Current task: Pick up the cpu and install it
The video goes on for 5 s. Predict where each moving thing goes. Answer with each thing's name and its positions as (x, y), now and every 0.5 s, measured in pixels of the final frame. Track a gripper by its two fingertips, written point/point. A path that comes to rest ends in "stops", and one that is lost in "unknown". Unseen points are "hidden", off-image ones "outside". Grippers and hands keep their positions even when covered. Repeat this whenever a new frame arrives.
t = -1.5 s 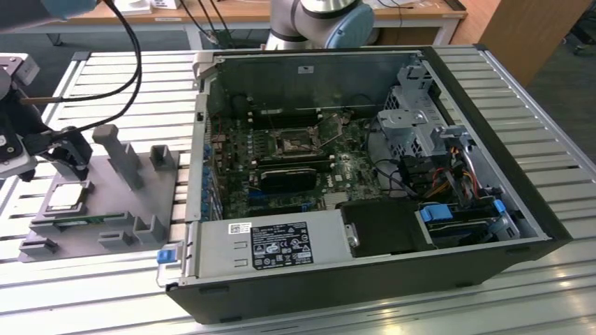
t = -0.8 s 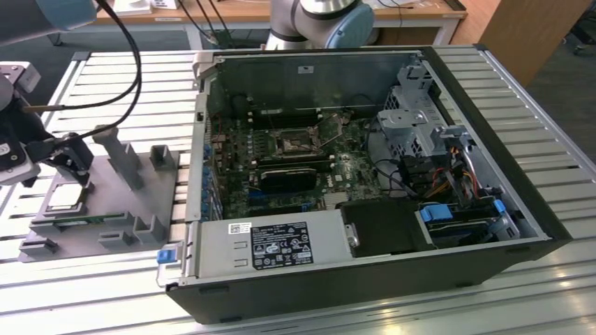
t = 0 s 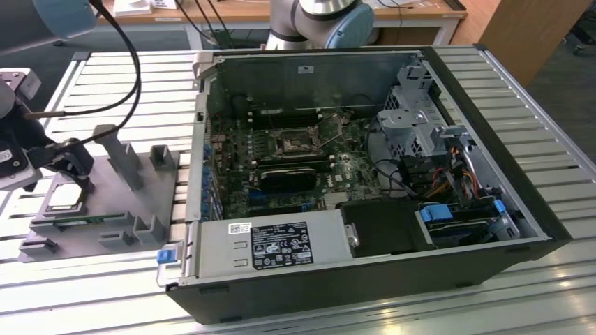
gripper: (90, 198)/(44, 201) (91, 200)/(45, 203) (90, 202)/(48, 205) (90, 204)/(49, 207) (91, 206)/(51, 209) (90, 207)/(54, 209) (90, 208)/(54, 210) (88, 208)/(57, 210) (87, 209)/(59, 211) (87, 208)/(60, 210) (83, 205)/(56, 207)

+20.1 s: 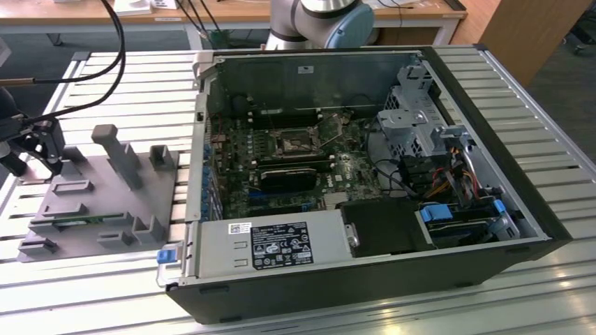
silver CPU chip: (37, 169) (36, 168) (34, 167) (33, 166) (32, 165) (31, 165) (30, 164) (28, 162) (23, 158) (17, 151) (7, 141)
gripper: (64, 184)/(33, 186) (63, 183)/(32, 185) (62, 182)/(31, 184) (61, 182)/(30, 183) (60, 181)/(29, 183) (60, 180)/(28, 182) (59, 179)/(27, 181) (58, 178)/(26, 180) (54, 174)/(22, 176) (47, 167)/(14, 168) (39, 157)/(4, 159)

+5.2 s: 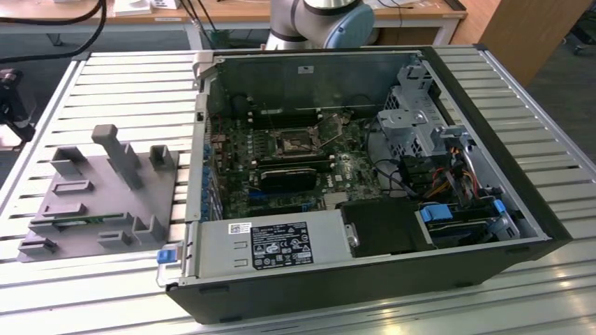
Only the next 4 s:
gripper: (35, 153)/(0, 155) (27, 144)/outside (18, 135)/outside (10, 126)/outside (3, 118)/outside outside outside (8, 101)/outside (26, 100)/outside

